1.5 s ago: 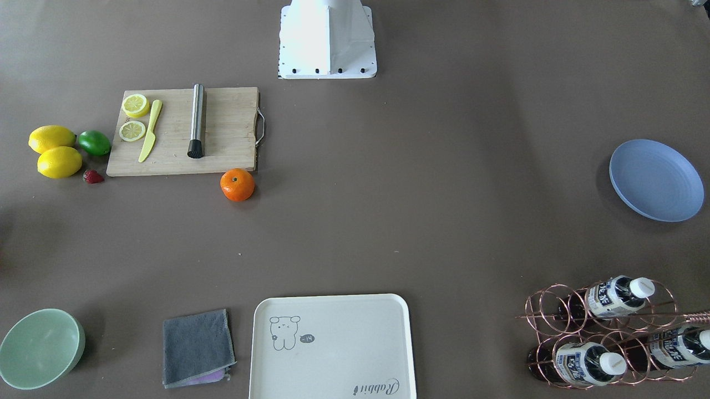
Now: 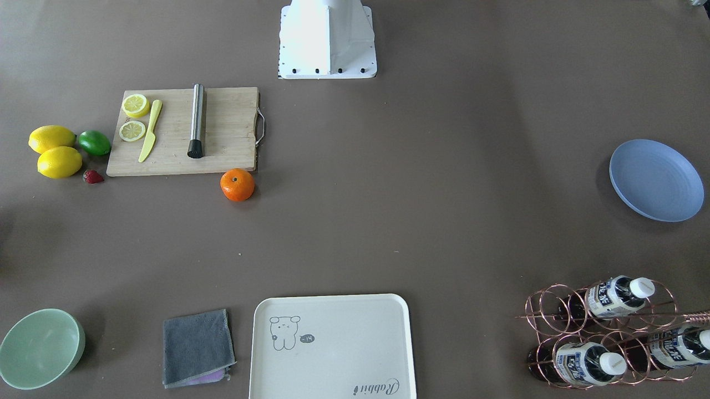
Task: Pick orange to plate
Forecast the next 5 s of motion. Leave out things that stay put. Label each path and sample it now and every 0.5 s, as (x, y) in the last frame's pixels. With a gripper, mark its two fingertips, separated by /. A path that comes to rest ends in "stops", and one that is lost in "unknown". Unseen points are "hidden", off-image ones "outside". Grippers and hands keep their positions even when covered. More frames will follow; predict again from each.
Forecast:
blue plate: (656, 180) (656, 180) (656, 180) (656, 180) (656, 180) (656, 180) (656, 180) (656, 180) (655, 180) (651, 180) (639, 179)
robot's left gripper: outside outside outside outside outside outside outside/(706, 159) outside/(691, 167) outside/(682, 168) (704, 172)/(677, 169) (684, 175)/(680, 174)

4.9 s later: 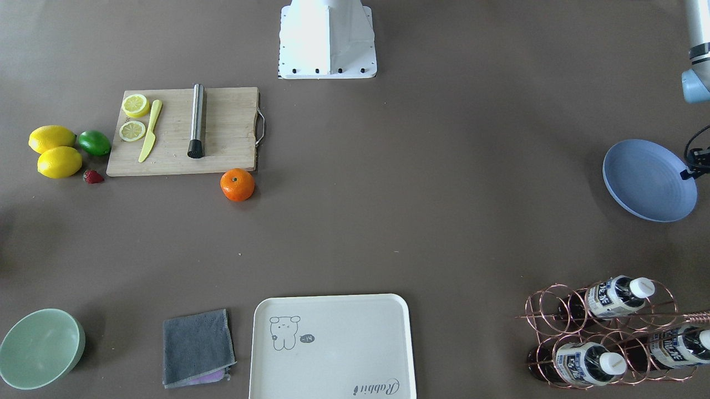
orange: (237, 184) (237, 184) (237, 184) (237, 184) (237, 184) (237, 184) (237, 184) (237, 184) (245, 182) (256, 179) (267, 175)
blue plate: (649, 180) (596, 175) (543, 170) (489, 165) (434, 156) (378, 146) (336, 140) stops
robot's left gripper: (686, 174)/(679, 173) (677, 178)/(676, 178) (628, 170)/(626, 170) (531, 153)/(529, 153) (442, 146)/(441, 146) (387, 129)/(385, 129) (378, 127)/(377, 127) (376, 125)/(367, 126) (384, 120)/(355, 123) stops
robot's right gripper: outside outside outside (40, 178)/outside (124, 172)/(79, 182) (192, 169)/(149, 178) (236, 163)/(195, 170) (255, 174)/(216, 181) (255, 180)/(216, 187) (254, 184)/(221, 189) (281, 175)/(250, 179)

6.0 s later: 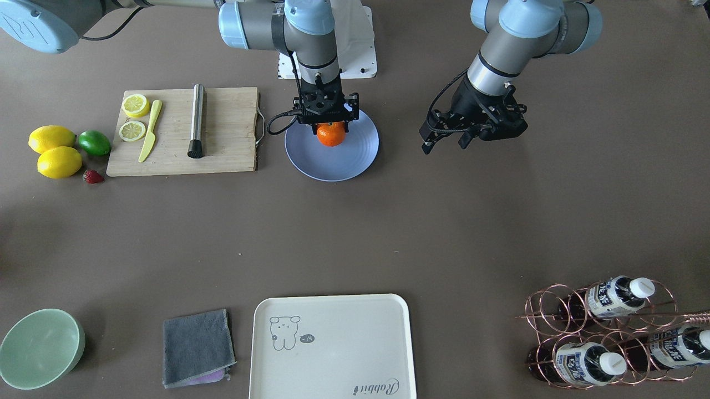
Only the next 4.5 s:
robot's left gripper: (457, 146)/(424, 151) (457, 146)/(424, 151) (456, 145)/(422, 150) (509, 152)/(469, 154) (655, 146)/(610, 141) outside/(693, 107) outside/(706, 103) stops
robot's right gripper: (346, 132)/(318, 134) (344, 135)/(316, 136) (345, 134)/(310, 136) (276, 148)/(233, 153) (83, 176)/(31, 190) outside outside stops

